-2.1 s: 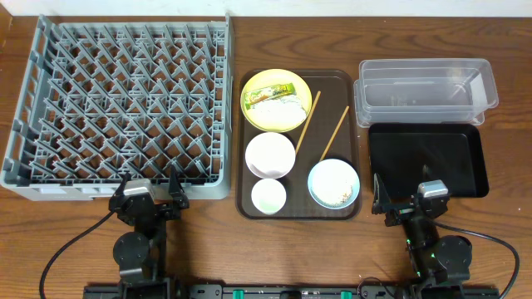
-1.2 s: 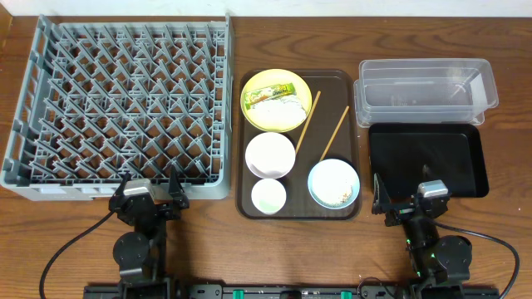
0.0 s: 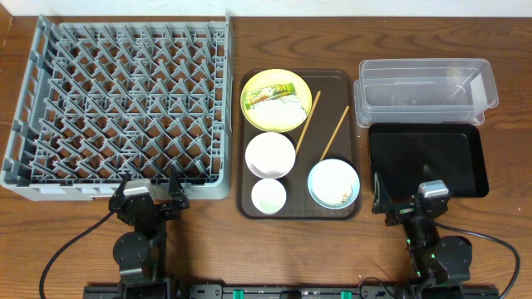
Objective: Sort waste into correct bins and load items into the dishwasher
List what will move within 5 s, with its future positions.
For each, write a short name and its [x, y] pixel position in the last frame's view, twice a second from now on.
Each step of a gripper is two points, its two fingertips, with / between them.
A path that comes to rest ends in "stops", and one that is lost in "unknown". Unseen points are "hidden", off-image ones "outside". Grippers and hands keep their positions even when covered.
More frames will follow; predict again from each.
crumpled white napkin: [278, 109] [278, 109] [278, 109] [278, 109] [278, 109] [278, 109] [278, 109] [278, 109] hidden [365, 73] [401, 96]
robot's right gripper: [378, 173]/[423, 166] [391, 163]/[442, 154] [387, 102]/[443, 80] [312, 29]/[347, 13] [261, 75]/[291, 60] [275, 81]/[311, 80] [261, 97]/[293, 103] [280, 106]/[281, 106] [302, 86]/[302, 86] [397, 50]/[397, 50] [379, 75]/[413, 78]

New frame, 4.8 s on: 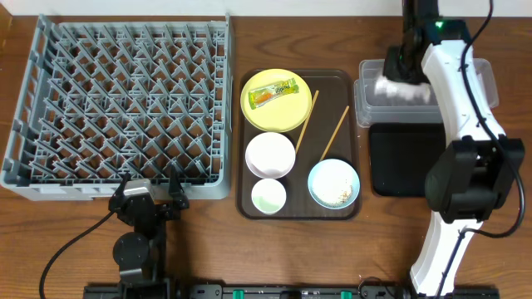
crumpled white napkin: [402, 88] [400, 102] stops
green and yellow snack wrapper: [274, 93] [274, 93] [274, 93] [274, 96] [278, 110] [332, 89] [404, 92] [407, 98] stops
robot's right gripper: [397, 77]/[408, 79] [342, 30]/[368, 32] [258, 65]/[288, 72] [257, 81]/[284, 92] [284, 103]/[284, 103] [361, 44]/[361, 44] [418, 83]/[418, 83] [407, 50]/[434, 81] [318, 128]/[350, 126] [311, 187]/[328, 180] [313, 201]/[319, 198]

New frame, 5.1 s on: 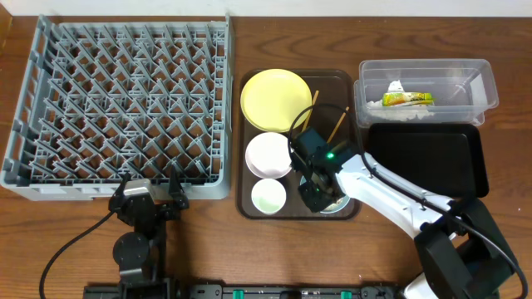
light blue bowl: [326, 188] [326, 188] [326, 188] [326, 188] [351, 165] [381, 142] [401, 141] [417, 147] [434, 153] [437, 152] [433, 149]
rice and food scraps: [327, 190] [327, 190] hidden hidden hidden hidden hidden hidden [432, 178] stops
robot's right gripper: [314, 201]/[320, 197] [304, 195]/[318, 184] [310, 209]/[317, 203] [317, 204]/[317, 204] [333, 158]/[333, 158] [363, 140]/[363, 140] [399, 137]/[399, 137] [430, 143]/[430, 143] [443, 145]/[443, 145] [445, 142]/[445, 142] [448, 139]/[448, 139]

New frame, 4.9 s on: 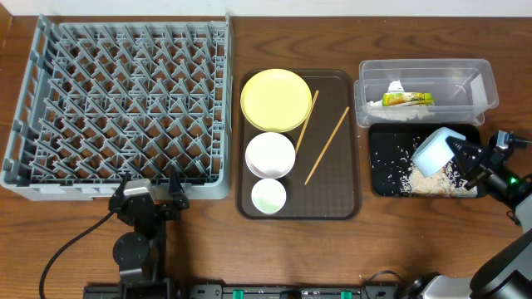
light blue bowl: [437, 151] [416, 141] [361, 128] [333, 135] [340, 157] [335, 172] [329, 187] stops
white cup: [269, 196] [269, 196] [269, 196] [269, 196] [269, 196] [269, 196] [269, 196] [272, 196] [271, 184] [262, 152] [254, 120]
robot's left gripper: [132, 176]/[172, 168] [132, 176]/[172, 168] [132, 176]/[172, 168] [132, 176]/[172, 168] [132, 176]/[172, 168] [132, 176]/[172, 168] [129, 164]/[170, 154] [132, 137]/[173, 125] [141, 138]/[180, 126] [200, 115]/[224, 110] [236, 116]/[237, 110]
robot's right gripper: [448, 139]/[448, 139] [445, 134]/[445, 134] [346, 109]/[346, 109] [318, 121]/[318, 121] [314, 169]/[314, 169] [310, 182]/[321, 179] [287, 162]/[306, 152] [276, 195]/[291, 185] [286, 197]/[286, 197] [306, 81]/[306, 81] [268, 89]/[268, 89]

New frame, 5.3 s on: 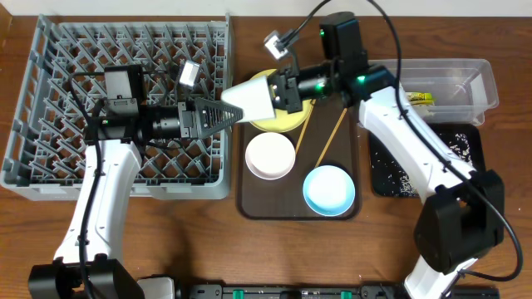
white cup: [249, 100] [245, 106] [243, 109] [235, 105] [206, 120] [193, 145] [196, 153] stops
pale pink bowl: [270, 155] [270, 155] [270, 155] [270, 155] [270, 155] [270, 155] [270, 155] [270, 155] [272, 160] [275, 165] [275, 166]
robot's left gripper: [240, 118]/[241, 112] [240, 117]/[241, 113] [240, 116]/[241, 112] [235, 112]/[237, 108] [186, 131]/[206, 117] [177, 158]/[201, 146] [178, 170]/[211, 157] [187, 146]/[228, 135] [272, 159]/[311, 166] [284, 181]/[318, 190] [284, 160]/[317, 171]
robot's right gripper: [244, 99]/[244, 99] [236, 109]/[236, 109] [235, 111]/[237, 106] [271, 83]/[276, 77] [302, 74]/[316, 74] [295, 94]/[319, 93] [296, 96]/[321, 93] [320, 81]/[347, 78] [422, 55]/[459, 65] [419, 67]/[456, 79] [419, 68]/[456, 80]

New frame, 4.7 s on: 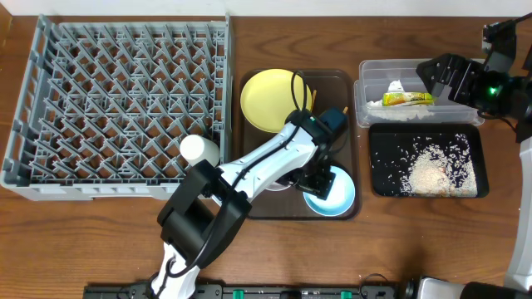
light blue bowl: [328, 190] [328, 190] [328, 190] [334, 193] [331, 182] [288, 118] [245, 62] [205, 40] [182, 32] [187, 40] [193, 42]
robot's left gripper: [286, 186]/[319, 197] [294, 154]/[326, 170] [306, 162]/[331, 183] [320, 173]/[329, 181] [324, 183]/[325, 184] [314, 159]/[315, 160] [191, 33]/[193, 33] [161, 10]/[162, 10] [159, 20]/[160, 20] [172, 39]/[173, 39] [165, 40]/[177, 43]

